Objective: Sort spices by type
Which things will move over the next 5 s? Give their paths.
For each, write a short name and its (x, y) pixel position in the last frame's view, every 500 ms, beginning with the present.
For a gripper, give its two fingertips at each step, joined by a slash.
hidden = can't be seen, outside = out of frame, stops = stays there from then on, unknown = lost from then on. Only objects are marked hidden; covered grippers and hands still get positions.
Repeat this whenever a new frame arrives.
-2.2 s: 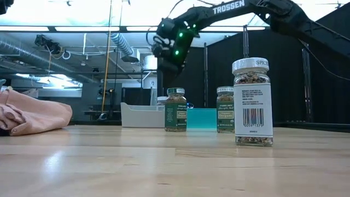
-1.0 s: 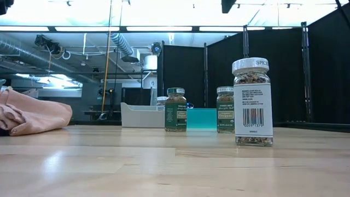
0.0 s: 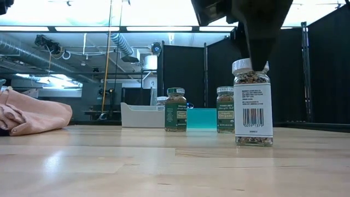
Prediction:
white-label spice jar: (253, 102) (252, 102) (250, 103) (218, 89) (186, 76) (161, 68) (159, 83) hidden hidden hidden hidden
robot's right gripper: (259, 71)/(251, 82) (244, 76)/(239, 83) (241, 79)/(237, 84) (195, 62)/(196, 67) (161, 36)/(166, 40) (160, 53)/(165, 56) (158, 69)/(163, 71) (154, 81)/(156, 82) (153, 81)/(157, 81) (161, 39)/(169, 38) outside

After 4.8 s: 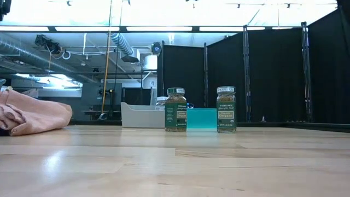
robot's left gripper: outside outside outside outside (162, 62)/(160, 55) (150, 95)/(146, 92) (159, 106)/(155, 106) (158, 106)/(152, 107) (160, 107)/(155, 109) (160, 109)/(154, 111) (159, 116)/(153, 118)
robot's right gripper: (186, 3)/(195, 2) outside outside outside outside outside stops

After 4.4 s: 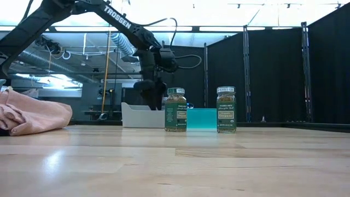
white-label spice jar: hidden hidden hidden hidden hidden hidden hidden hidden hidden (161, 101) (169, 80)
gray plastic bin: (149, 116) (150, 116) (150, 116) (151, 116) (151, 116) (151, 116) (151, 116) (150, 116) (150, 116) (159, 116) (159, 116)
teal plastic bin: (206, 118) (206, 118) (206, 118) (206, 118) (206, 118) (206, 118) (206, 118) (206, 118) (206, 118) (213, 118) (213, 118)
robot's left gripper: (160, 109)/(154, 111) (160, 116)/(154, 118) (160, 117)/(156, 119) (157, 118)/(154, 119) (154, 117)/(153, 118) (157, 114)/(156, 115) (159, 114)/(154, 115) (154, 123)/(150, 125) (154, 121)/(152, 122) (165, 104)/(166, 104) (172, 84)/(174, 82)

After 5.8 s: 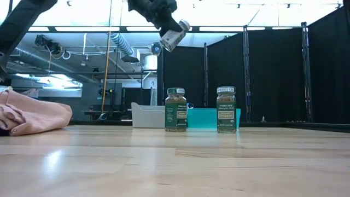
white-label spice jar: (176, 36) (169, 16) (165, 23) (167, 32) (166, 34) (167, 36) (168, 37) (170, 41) (165, 59) (160, 88) (162, 108)
robot's left gripper: (182, 35)/(181, 30) (177, 16)/(175, 12) (171, 18)/(171, 15) (172, 28)/(172, 24) (172, 31)/(172, 27) (174, 31)/(174, 28) (174, 34)/(174, 31) (161, 44)/(162, 41) (143, 52)/(146, 48) stops
robot's right gripper: outside outside/(189, 5) outside (169, 11)/(174, 16) (169, 19)/(174, 24) (170, 26)/(173, 30) (172, 28)/(173, 30) (173, 30)/(176, 32) (168, 48)/(171, 49) (160, 80)/(162, 80) (161, 102)/(163, 101)

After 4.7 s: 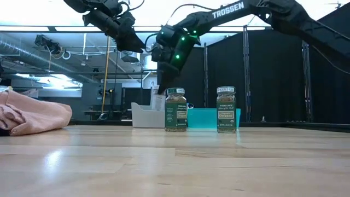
white-label spice jar: (159, 101) (163, 111) stops
green-label oregano jar: (226, 110) (226, 110) (226, 110) (226, 110) (226, 110) (226, 110) (226, 110) (226, 110) (227, 110) (225, 106) (215, 85)
robot's right gripper: (160, 91)/(162, 91) (163, 103)/(165, 101) (163, 103)/(165, 101) (160, 92)/(164, 90) (202, 45)/(202, 49) (223, 21)/(222, 32) (222, 69)/(221, 75) (224, 93)/(225, 96) (221, 99)/(223, 100) (222, 96)/(223, 97) (204, 67)/(207, 68)

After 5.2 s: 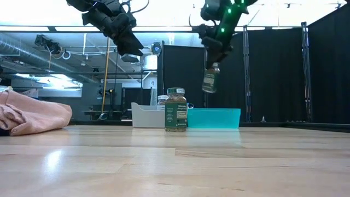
green-label oregano jar: (211, 76) (221, 95) (222, 102) (229, 112) stops
robot's right gripper: (207, 68)/(211, 68) (216, 87)/(223, 87) (217, 94)/(226, 94) (223, 105)/(233, 104) (219, 105)/(235, 104) (206, 83)/(218, 83) (169, 61)/(178, 64) (167, 82)/(178, 83) (166, 89)/(179, 91) (177, 103)/(187, 102) (177, 103)/(183, 102)

